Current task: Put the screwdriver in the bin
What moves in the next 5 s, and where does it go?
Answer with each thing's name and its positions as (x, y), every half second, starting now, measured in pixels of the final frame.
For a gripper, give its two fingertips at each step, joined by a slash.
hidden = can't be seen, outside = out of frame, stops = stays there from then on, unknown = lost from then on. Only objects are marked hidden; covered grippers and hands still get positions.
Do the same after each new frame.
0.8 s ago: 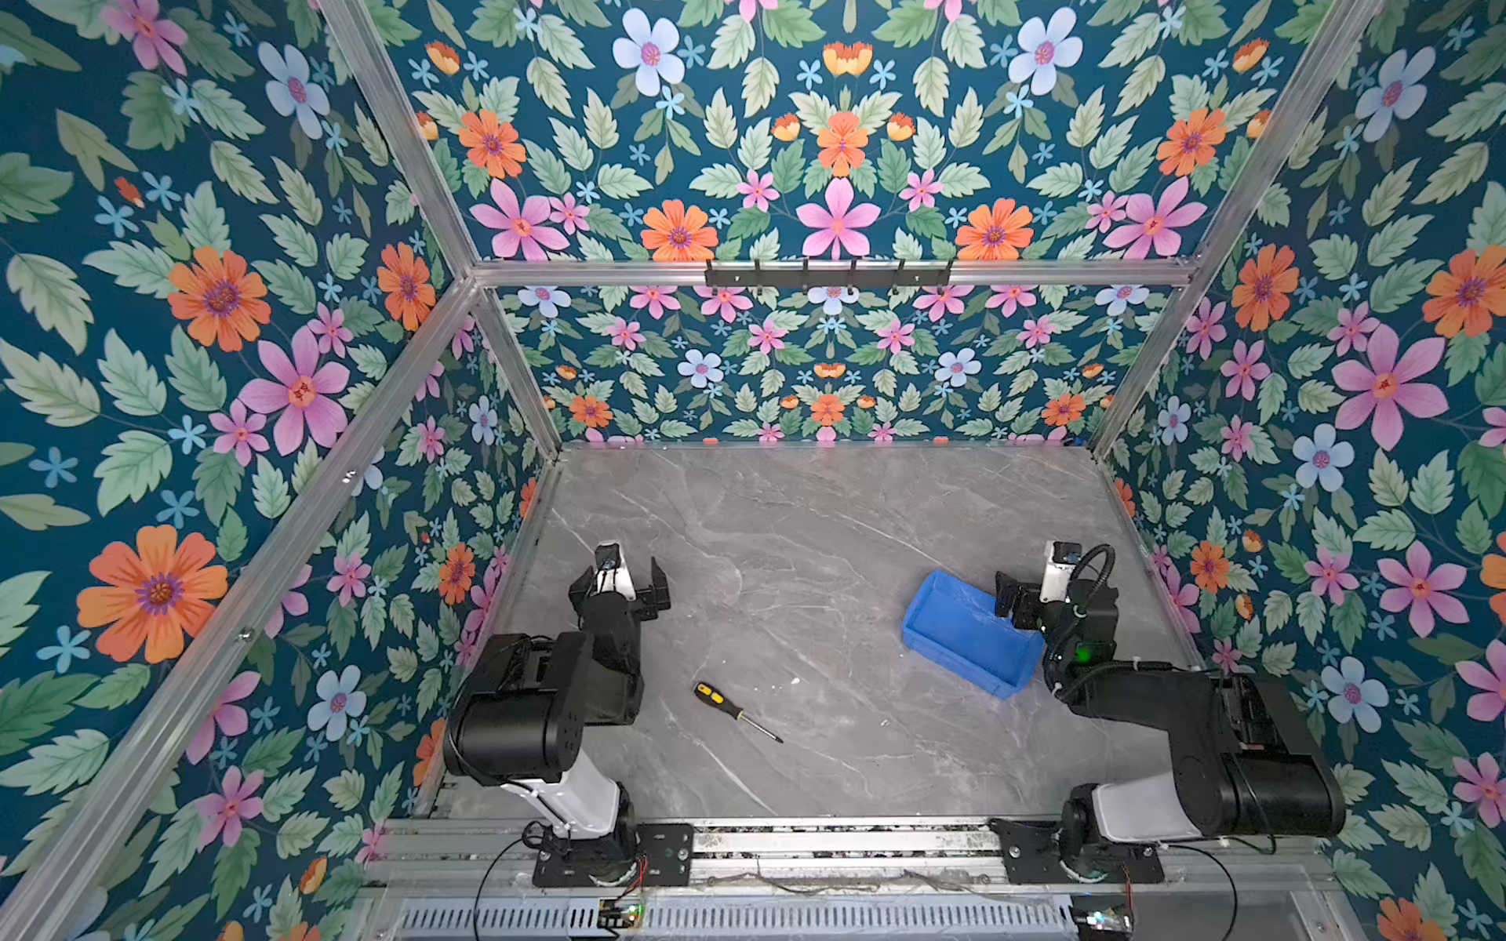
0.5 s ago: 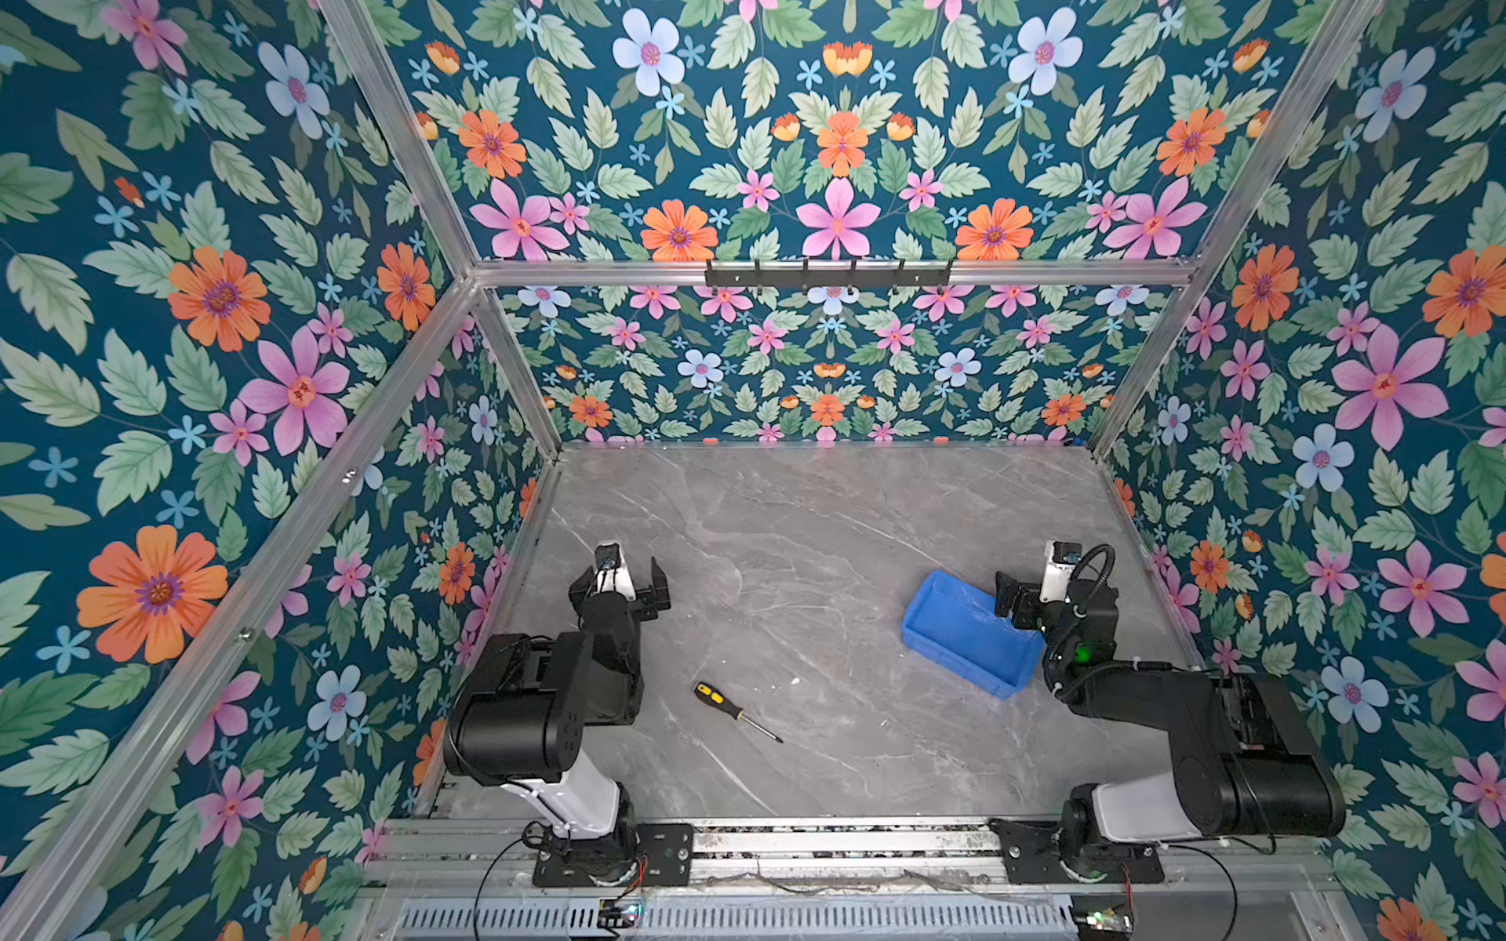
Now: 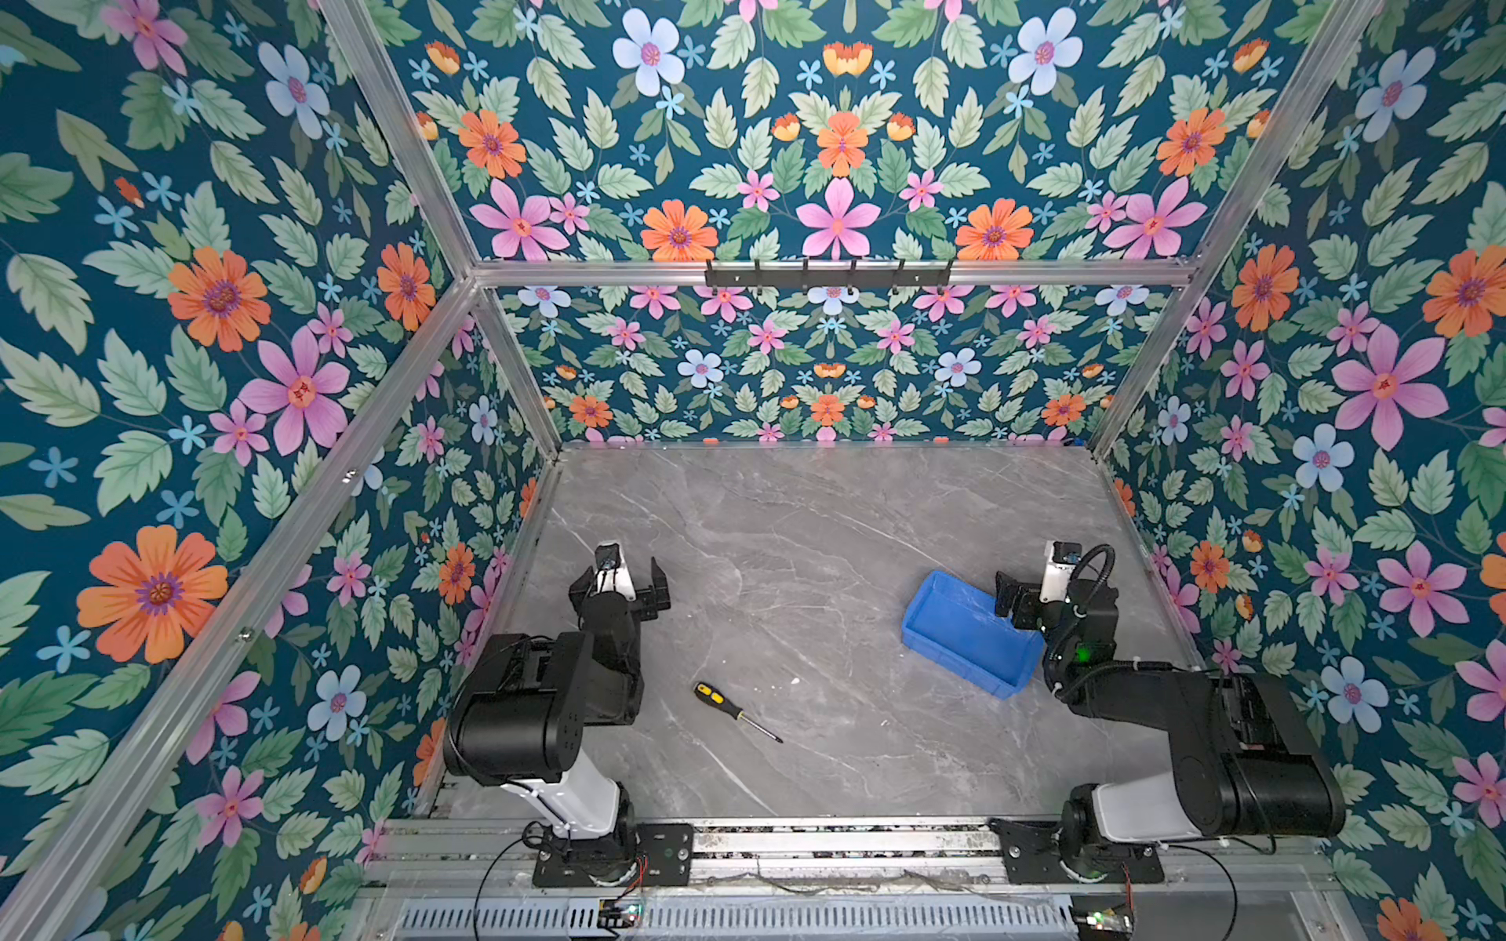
black and yellow screwdriver: (734, 710) (734, 710) (734, 710) (734, 710) (734, 710) (734, 710) (729, 717) (726, 697) (744, 622) (764, 563) (779, 532)
left gripper: (588, 565)/(654, 558) (588, 553)/(654, 543) (624, 562)/(691, 551) (657, 597)/(723, 592) (671, 669)/(728, 655) (679, 716)/(729, 689) (691, 716)/(726, 696) (709, 680)/(725, 674) (729, 605)/(744, 600) (748, 544)/(763, 538) (758, 508)/(772, 500)
right gripper: (998, 572)/(1061, 572) (1002, 558)/(1068, 558) (969, 569)/(1030, 559) (919, 593)/(970, 573) (878, 623)/(924, 593) (861, 638)/(906, 602) (861, 635)/(905, 600) (856, 622)/(899, 589) (837, 595)/(880, 562) (810, 562)/(841, 540) (791, 546)/(811, 532)

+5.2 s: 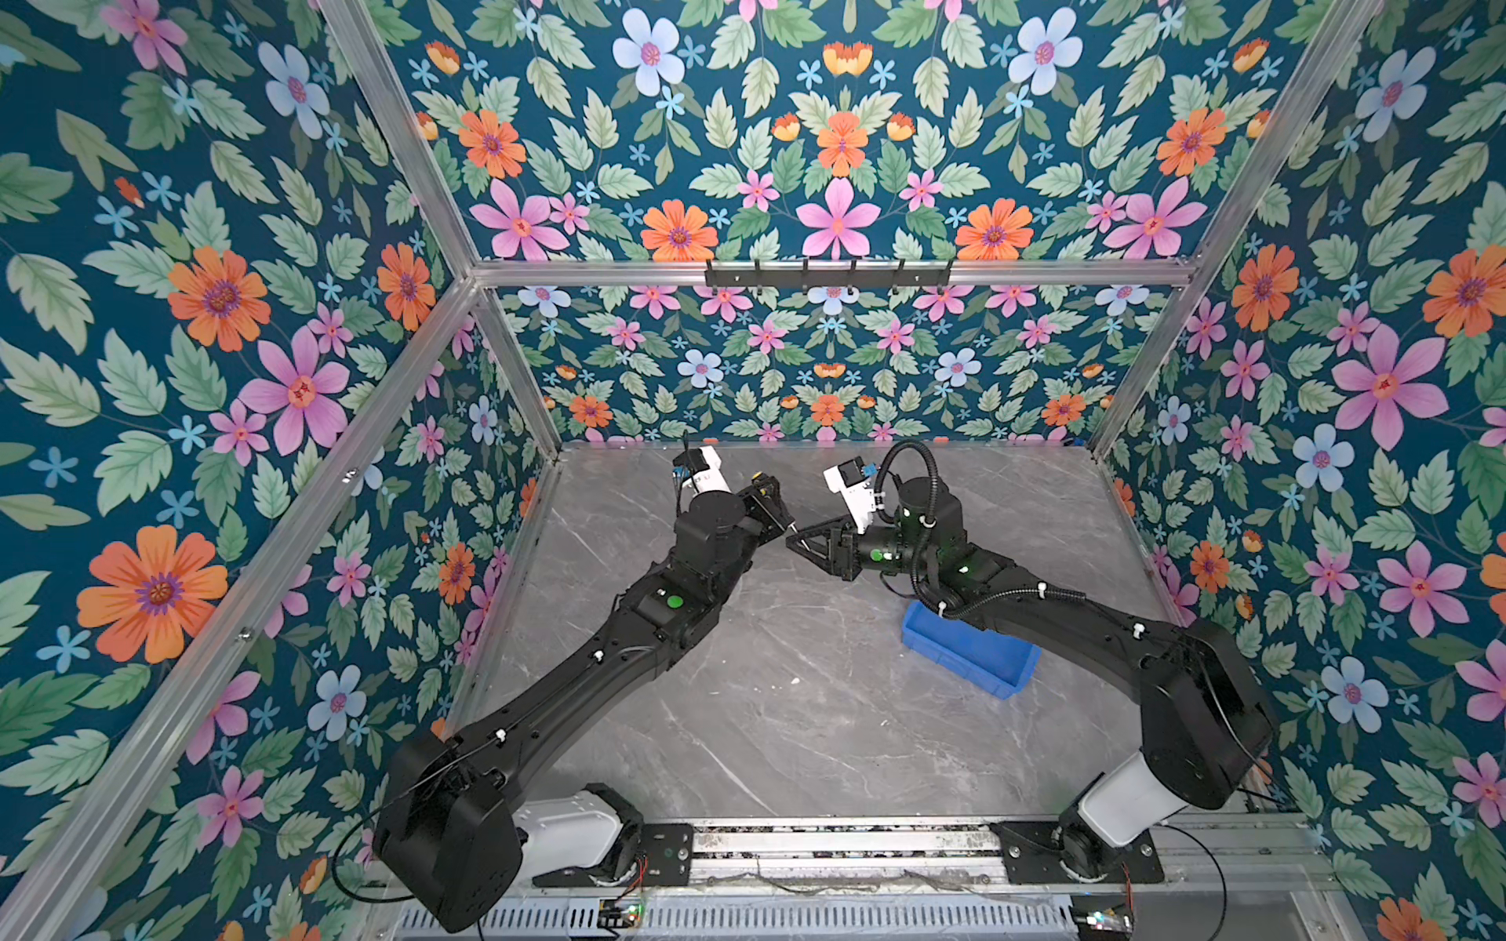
black and yellow screwdriver: (786, 522) (800, 521) (833, 515) (911, 557) (951, 620) (958, 633) stops
left gripper: (760, 496)/(774, 487) (763, 499)/(781, 486) (758, 508)/(791, 482) (785, 527)/(826, 546) (812, 560)/(852, 608) (819, 567)/(857, 619) (817, 572)/(854, 623) (769, 559)/(810, 601) (626, 573)/(688, 576) (594, 572)/(660, 565) (591, 566)/(657, 559)
right gripper: (786, 543)/(802, 529) (805, 541)/(812, 534) (842, 539)/(850, 532) (923, 576)/(930, 571) (965, 634)/(972, 629) (971, 647)/(979, 642) (966, 647)/(985, 630) (964, 611)/(1000, 594) (996, 574)/(1053, 569) (1000, 578)/(1063, 578) (998, 575)/(1062, 577)

